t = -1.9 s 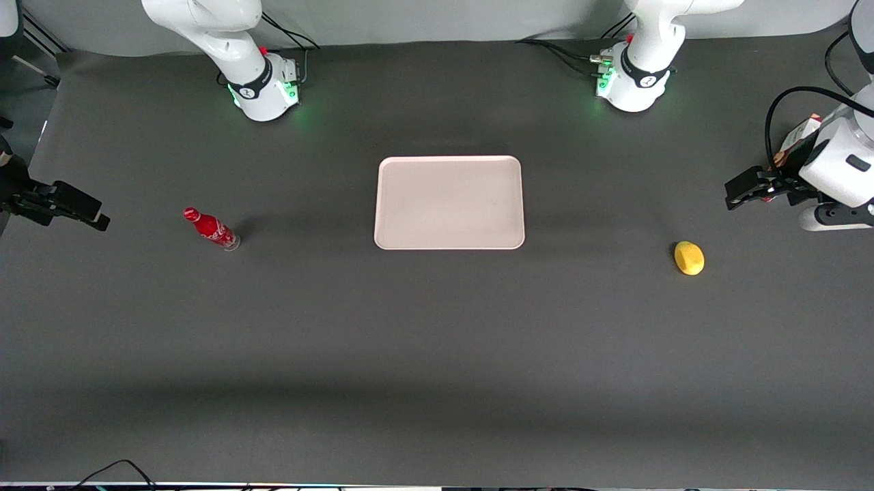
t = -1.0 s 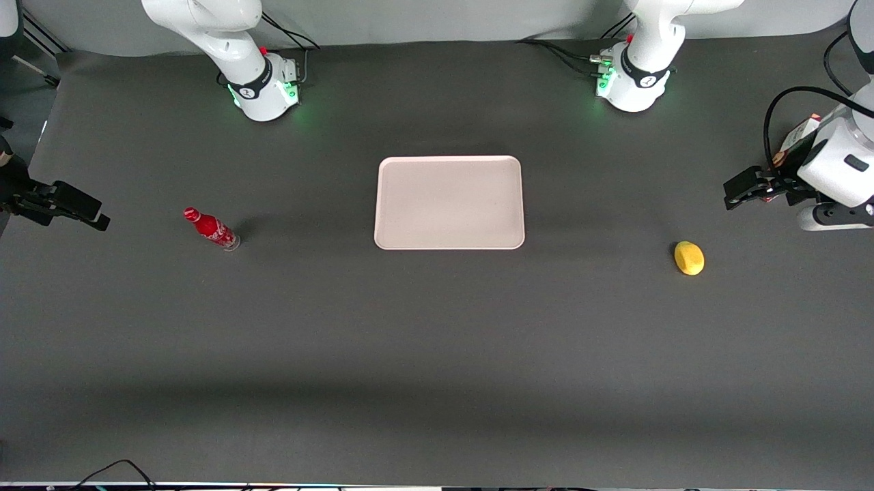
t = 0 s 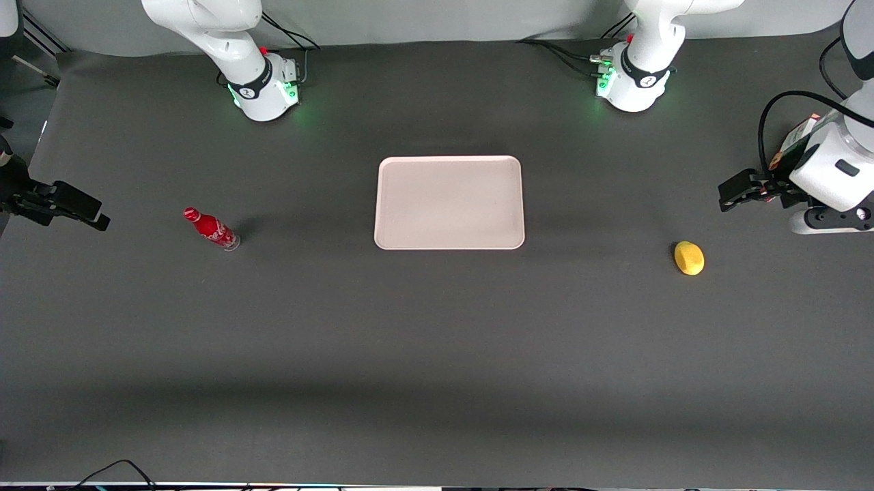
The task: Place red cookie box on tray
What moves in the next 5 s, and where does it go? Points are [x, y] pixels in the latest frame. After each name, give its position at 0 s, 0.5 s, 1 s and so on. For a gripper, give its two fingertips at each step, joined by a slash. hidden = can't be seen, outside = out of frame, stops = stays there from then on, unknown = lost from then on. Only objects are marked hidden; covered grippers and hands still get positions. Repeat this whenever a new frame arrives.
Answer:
gripper: [725, 206]/[781, 202] [749, 191]/[810, 195] [824, 172]/outside [847, 143]/outside [831, 136]/outside [812, 135]/[852, 151] [798, 133]/[837, 147] [791, 140]/[829, 155] [783, 145]/[820, 159] stops

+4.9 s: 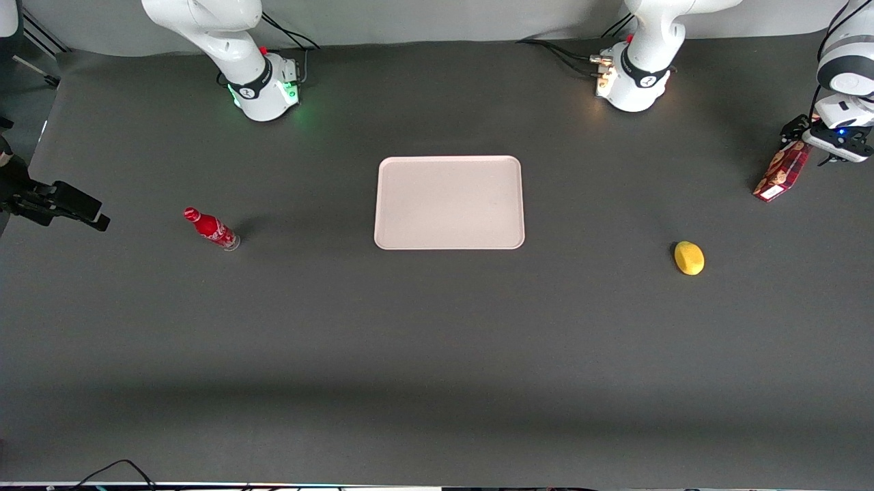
red cookie box: [791, 158] [792, 159] [806, 165] [818, 170] hidden hidden hidden [850, 209] [733, 210] [630, 193] [551, 189]
gripper: [783, 146]/[819, 161] [778, 146]/[809, 159] [791, 155]/[797, 157] [830, 167]/[834, 169] outside outside outside [853, 202]/[859, 204] [729, 208]/[735, 209] [621, 188]/[627, 188] [544, 181]/[549, 181]

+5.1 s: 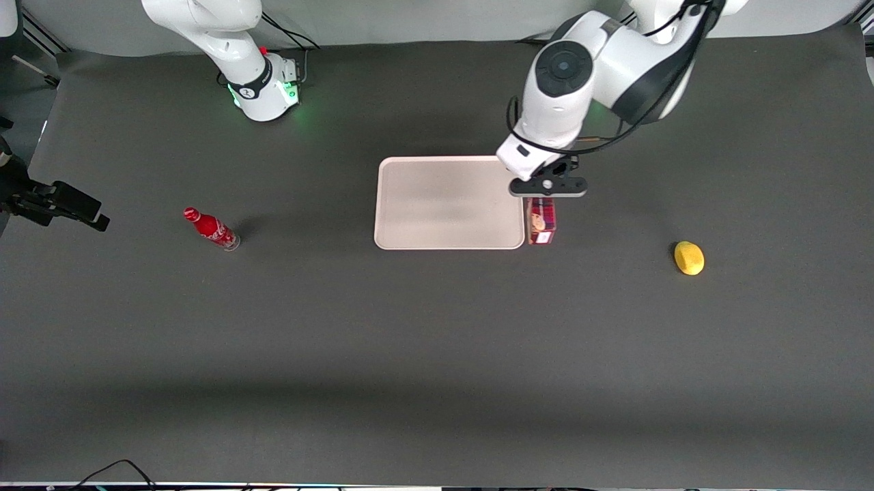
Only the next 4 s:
red cookie box: [541, 188] [516, 186] [503, 193] stops
gripper: [536, 181]/[541, 180] [513, 179]/[517, 179] [501, 192]/[504, 192] [496, 196]/[500, 196] [485, 196]/[510, 195] [483, 204]/[520, 201] [557, 209]/[603, 210] [660, 208]/[713, 206] [731, 225]/[791, 221]

